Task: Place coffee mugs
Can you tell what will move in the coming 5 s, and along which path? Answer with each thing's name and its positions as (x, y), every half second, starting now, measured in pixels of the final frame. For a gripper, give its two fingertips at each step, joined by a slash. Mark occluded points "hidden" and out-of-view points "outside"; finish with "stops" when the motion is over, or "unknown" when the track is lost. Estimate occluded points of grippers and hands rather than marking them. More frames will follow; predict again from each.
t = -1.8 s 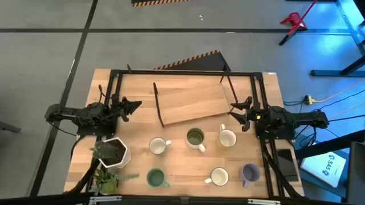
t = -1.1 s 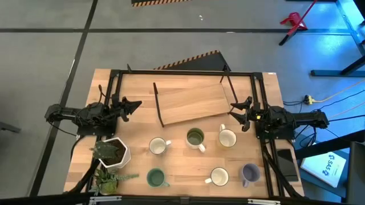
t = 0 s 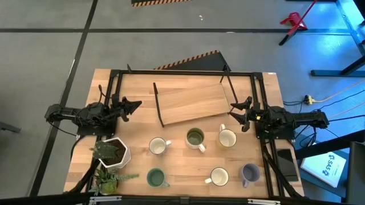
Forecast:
robot's left gripper: (142, 102)/(142, 102) (140, 98)/(140, 98) (136, 94)/(136, 94) (124, 84)/(123, 85) (156, 98)/(154, 104) (151, 110)/(152, 116) (155, 128)/(155, 135) (161, 132)/(160, 140) (163, 133)/(162, 141) (157, 141)/(156, 145) (154, 140)/(154, 140)
robot's right gripper: (229, 112)/(231, 105) (229, 110)/(231, 103) (241, 101)/(241, 94) (248, 96)/(249, 89) (245, 97)/(247, 90) (232, 105)/(234, 99) (230, 108)/(232, 102) stops

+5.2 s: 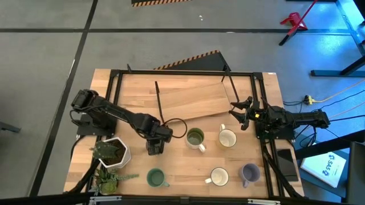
white mug with blue pattern: (156, 146) (169, 138) (176, 118) (181, 94) (183, 87) (181, 89) stops
robot's left gripper: (156, 141)/(156, 141) (164, 135)/(164, 135) (175, 85)/(175, 85) (179, 79)/(180, 79) (180, 84)/(180, 84) (177, 87)/(177, 87) (177, 86)/(178, 88) (183, 78)/(185, 81) (180, 66)/(182, 69) (163, 53)/(166, 57) (161, 53)/(164, 57)
robot's right gripper: (229, 111)/(231, 104) (229, 111)/(231, 104) (229, 111)/(231, 104) (229, 109)/(231, 103) (229, 108)/(232, 102) (230, 108)/(232, 102) (229, 110)/(231, 104) (234, 102)/(237, 94) (207, 103)/(208, 93) (187, 96)/(184, 88) (188, 99)/(185, 93)

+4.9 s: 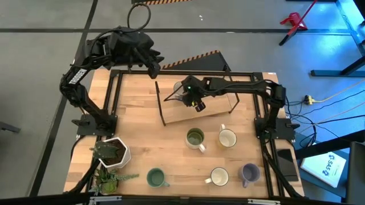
white mug with blue pattern: (181, 91) (186, 92) (208, 89) (212, 87) (215, 87) stops
robot's left gripper: (161, 54)/(164, 58) (159, 52)/(163, 55) (159, 52)/(163, 55) (159, 52)/(163, 55) (159, 51)/(162, 55) (159, 51)/(162, 55) (159, 51)/(162, 55) (159, 52)/(163, 56) (173, 74)/(174, 79) (197, 98)/(197, 103) (212, 116)/(212, 124)
robot's right gripper: (188, 100)/(184, 94) (194, 96)/(194, 96) (214, 90)/(214, 90) (218, 89)/(218, 89) (220, 90)/(220, 90) (221, 93)/(220, 92) (222, 93)/(219, 88) (223, 89)/(220, 83) (226, 89)/(224, 82) (241, 114)/(240, 107) (236, 126)/(237, 120)

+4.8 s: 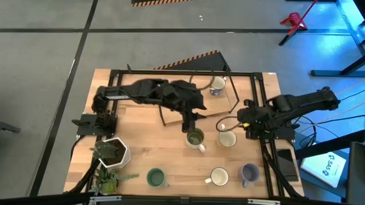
robot's left gripper: (207, 110)/(207, 117) (209, 116)/(209, 123) (195, 103)/(194, 111) (206, 110)/(204, 117) (219, 114)/(218, 121) (223, 122)/(223, 129) (225, 123)/(225, 129) (224, 124)/(224, 131) (223, 126)/(223, 133) (221, 128)/(222, 134) (223, 130)/(223, 131)
robot's right gripper: (238, 127)/(238, 120) (231, 129)/(232, 122) (230, 132)/(231, 126) (237, 138)/(238, 131) (244, 135)/(246, 129) stops

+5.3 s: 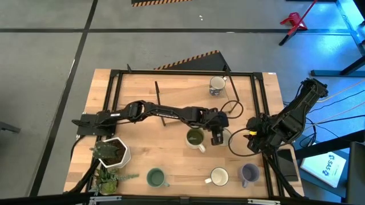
yellow mug with white interior: (223, 138) (219, 125) (215, 111) (212, 106) (210, 107) (208, 106) (206, 105) stops
robot's left gripper: (223, 129)/(223, 129) (217, 110)/(217, 110) (210, 97)/(210, 97) (210, 100)/(210, 100) (211, 98)/(211, 98) (209, 98)/(209, 98) (208, 97)/(208, 97) (207, 95)/(207, 95) (207, 94)/(207, 96) (207, 88)/(207, 93) (204, 80)/(204, 85)
robot's right gripper: (244, 136)/(246, 130) (243, 135)/(246, 129) (243, 134)/(245, 128) (242, 134)/(245, 128) (242, 134)/(245, 128) (242, 134)/(245, 128) (242, 134)/(245, 128) (242, 134)/(245, 128) (242, 134)/(245, 128) (239, 134)/(242, 127) (225, 109)/(229, 103)

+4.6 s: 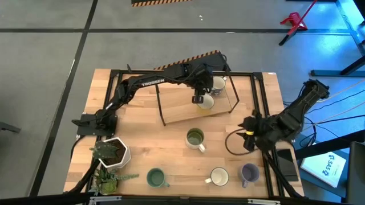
robot's left gripper: (207, 87)/(207, 92) (203, 79)/(203, 84) (191, 70)/(192, 76) (189, 72)/(190, 78) (188, 70)/(189, 76) (187, 69)/(189, 75) (187, 69)/(189, 75) (187, 70)/(189, 76) stops
robot's right gripper: (236, 132)/(238, 126) (222, 104)/(225, 98) (208, 92)/(210, 85) (209, 95)/(210, 88) (213, 100)/(214, 94) (212, 102)/(213, 95) (209, 97)/(210, 90) (206, 91)/(207, 84) (209, 108)/(208, 103) (210, 111)/(210, 109) (208, 107)/(208, 107)

